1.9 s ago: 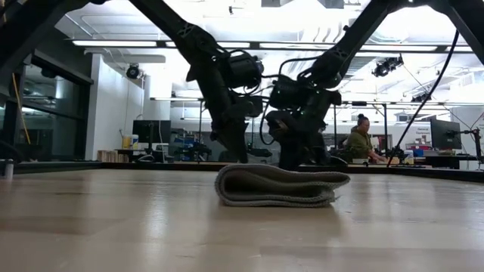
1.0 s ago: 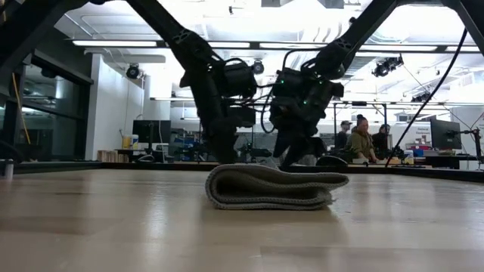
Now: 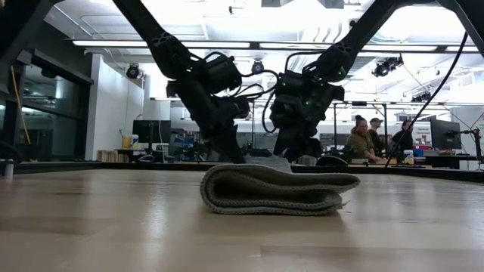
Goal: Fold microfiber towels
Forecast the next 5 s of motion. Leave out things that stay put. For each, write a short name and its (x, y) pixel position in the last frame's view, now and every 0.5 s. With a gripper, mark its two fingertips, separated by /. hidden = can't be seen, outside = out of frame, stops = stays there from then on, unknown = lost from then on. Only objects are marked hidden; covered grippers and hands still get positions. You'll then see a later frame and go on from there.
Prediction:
gray microfiber towel: (272, 187) (266, 187) (262, 187) (261, 186) (261, 186) (261, 186) (261, 186) (260, 187) (269, 185) (275, 187) (275, 186)
robot's left gripper: (242, 165)/(242, 165) (245, 164)/(245, 164) (241, 172)/(241, 172) (242, 178)/(242, 178) (242, 178)/(242, 178) (242, 179)/(242, 179) (241, 179)/(241, 179) (241, 179)/(241, 179) (241, 178)/(241, 178) (225, 170)/(225, 170) (223, 161)/(223, 161)
robot's right gripper: (276, 154)/(282, 164) (281, 165)/(288, 175) (280, 167)/(286, 175) (277, 159)/(286, 171) (277, 157)/(286, 172) (277, 161)/(287, 174) (276, 171)/(285, 181) (280, 176)/(280, 177) (275, 161)/(275, 162) (275, 162)/(276, 162) (283, 166)/(283, 166)

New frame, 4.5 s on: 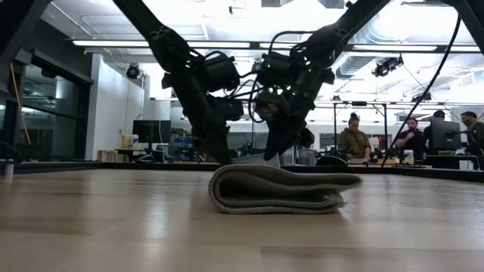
gray microfiber towel: (275, 187) (275, 186) (274, 185) (275, 181) (276, 174) (278, 173) (279, 177) (282, 176) (283, 174) (290, 176) (303, 188)
robot's left gripper: (225, 170)/(225, 170) (223, 161)/(223, 161) (227, 140)/(227, 140) (217, 126)/(217, 126) (221, 107)/(221, 107) (207, 115)/(207, 115) (211, 129)/(211, 129) (215, 139)/(215, 139) (200, 139)/(200, 139) (192, 141)/(192, 141) (197, 158)/(197, 158)
robot's right gripper: (275, 162)/(276, 162) (283, 166)/(283, 166) (288, 150)/(288, 150) (287, 145)/(287, 145) (305, 131)/(305, 131) (310, 133)/(310, 133) (324, 152)/(324, 152) (338, 158)/(338, 158) (338, 141)/(338, 141) (348, 150)/(348, 150) (369, 158)/(369, 158)

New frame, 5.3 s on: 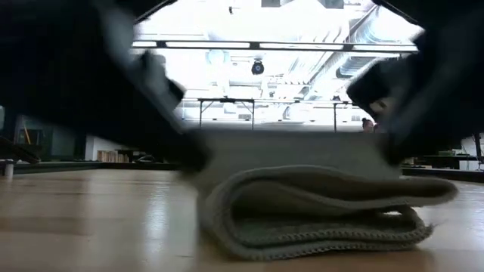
gray microfiber towel: (310, 196) (308, 197) (306, 199) (304, 200) (304, 200) (304, 200) (304, 200) (304, 212) stops
robot's left gripper: (184, 161)/(182, 160) (208, 128)/(190, 114) (238, 81)/(201, 15) (254, 18)/outside outside (119, 2)/outside (119, 1)/outside outside (108, 3)/outside (96, 0)/outside (141, 2)/outside
robot's right gripper: (400, 165)/(391, 165) (430, 165)/(389, 167) (434, 166)/(384, 166) (338, 78)/(326, 87) (286, 92)/(286, 92) (249, 115)/(249, 115) (254, 142)/(254, 142) (299, 176)/(299, 177) (291, 56)/(290, 56) (274, 213)/(273, 213) outside

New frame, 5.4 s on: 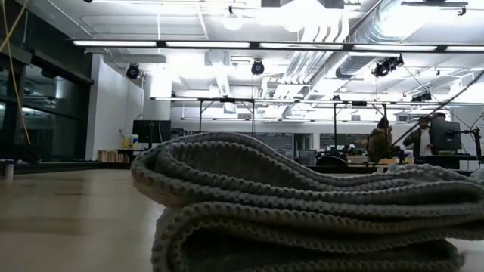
robot's left gripper: outside (110, 4)/outside (97, 43)/(86, 28) (91, 68)/(80, 55) (88, 83)/(78, 71) (88, 84)/(78, 73) (88, 83)/(78, 71) (72, 83)/(53, 66) (29, 62)/outside outside outside
robot's right gripper: outside outside outside outside outside (457, 12)/(457, 13) (455, 23)/(455, 24) stops

